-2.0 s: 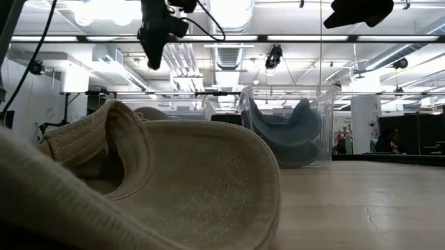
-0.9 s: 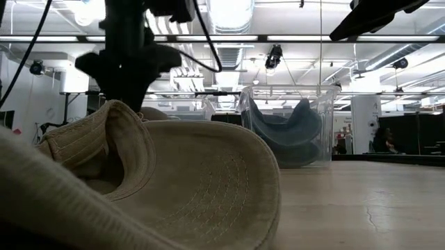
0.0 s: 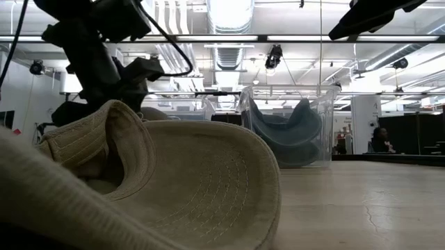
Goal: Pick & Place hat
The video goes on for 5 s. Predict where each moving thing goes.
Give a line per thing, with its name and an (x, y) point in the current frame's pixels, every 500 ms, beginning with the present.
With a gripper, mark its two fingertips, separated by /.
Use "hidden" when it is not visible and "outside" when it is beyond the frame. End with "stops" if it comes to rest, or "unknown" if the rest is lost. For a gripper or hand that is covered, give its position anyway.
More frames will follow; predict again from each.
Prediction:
tan baseball cap: hidden hidden (165, 133) (166, 81) (167, 44) (170, 59) (167, 71) (166, 95) (169, 132) stops
robot's left gripper: (129, 143)/(141, 136) (139, 144)/(143, 142) (143, 113)/(143, 113) (142, 56)/(142, 56) (143, 20)/(143, 20) (152, 31)/(152, 31) (152, 45)/(152, 45) (156, 60)/(155, 60) (158, 58)/(157, 62) (169, 51)/(170, 48) (181, 49)/(181, 44)
robot's right gripper: (339, 28)/(330, 38) (339, 27)/(329, 38) (339, 28)/(329, 39) (339, 29)/(330, 40) (341, 37)/(331, 46) (339, 35)/(330, 45) (337, 32)/(329, 43) (337, 31)/(329, 44) (338, 33)/(331, 46) (339, 37)/(332, 49) (359, 10)/(341, 36)

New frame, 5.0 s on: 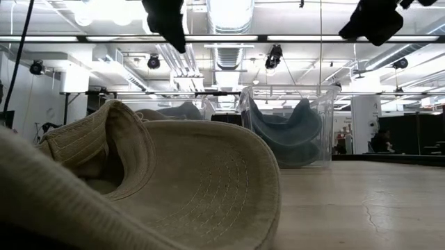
tan baseball cap: (129, 184) (129, 184) (129, 184) (129, 184) (131, 174) (136, 133) (115, 135) hidden hidden hidden hidden
robot's left gripper: (179, 50)/(179, 45) (195, 27)/(196, 16) outside outside outside outside outside outside outside outside outside
robot's right gripper: (358, 13)/(340, 38) outside/(326, 27) (276, 17)/(267, 51) (200, 72)/(207, 93) (174, 120)/(188, 133) (184, 131)/(184, 132) (192, 54)/(192, 54) outside outside outside outside

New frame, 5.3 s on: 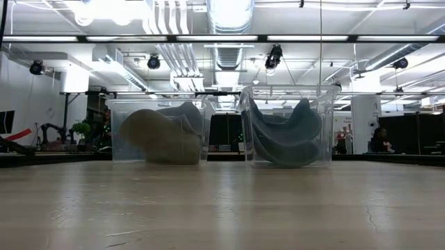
tan baseball cap: hidden hidden hidden (207, 2) (214, 8) (220, 16) (224, 18) (233, 15) (241, 18) (248, 17) (254, 12)
robot's left gripper: outside outside outside outside (170, 11)/(170, 11) (173, 20)/(173, 20) (169, 20)/(169, 19) (178, 16)/(180, 12) (187, 15)/(190, 7) outside outside
robot's right gripper: outside outside outside outside (293, 1)/outside (268, 10)/outside (254, 26)/(244, 3) (252, 15)/(251, 15) (251, 16)/(251, 16) (250, 24)/(250, 24) (252, 9)/(252, 9)

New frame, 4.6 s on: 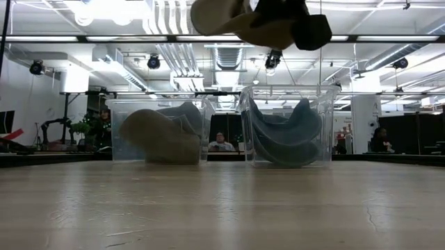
tan baseball cap: (249, 17) (255, 10) (254, 14) (252, 19) (248, 23) (242, 27) (210, 42) (195, 57) (204, 52) (229, 29) (234, 36)
robot's left gripper: outside outside outside outside outside/(185, 2) outside/(189, 0) (174, 23)/(174, 23) (149, 43)/(148, 43) (159, 36)/(159, 36) (172, 11)/(171, 12) (175, 12)/(175, 13)
robot's right gripper: (252, 24)/(252, 24) outside outside outside outside outside outside outside outside outside (247, 3)/(242, 1)

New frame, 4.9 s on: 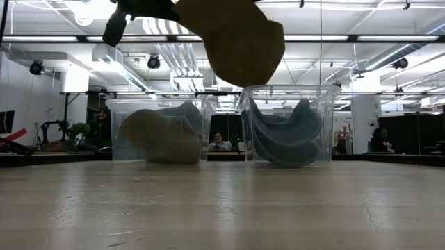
tan baseball cap: (235, 36) (230, 36) (228, 37) (227, 38) (229, 33) (234, 29) (241, 20) (240, 16) (243, 7) (246, 4) (250, 3)
robot's left gripper: (175, 12)/(175, 13) (174, 18)/(173, 19) (175, 15)/(175, 15) (173, 22)/(173, 22) (175, 18)/(175, 19) (177, 2)/(178, 8) (165, 0)/(171, 1) (178, 4)/outside outside outside outside
robot's right gripper: outside outside (248, 8)/(242, 7) outside (243, 12)/(240, 11) (246, 10)/(246, 10) (247, 8)/(247, 8) (244, 11)/(244, 11) (246, 0)/(246, 0) outside outside

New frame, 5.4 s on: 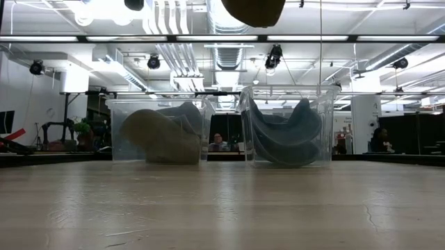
tan baseball cap: (253, 1) (255, 1) (257, 1) (257, 1) (254, 1) (244, 3) (207, 17) (182, 50) (178, 66) (174, 82) (171, 97)
robot's left gripper: outside outside outside outside outside outside (166, 1)/(166, 0) (149, 29)/(149, 29) (142, 64)/(142, 63) (139, 87)/(144, 83) (131, 78)/(144, 69)
robot's right gripper: outside outside outside outside outside outside outside outside outside outside (268, 1)/outside

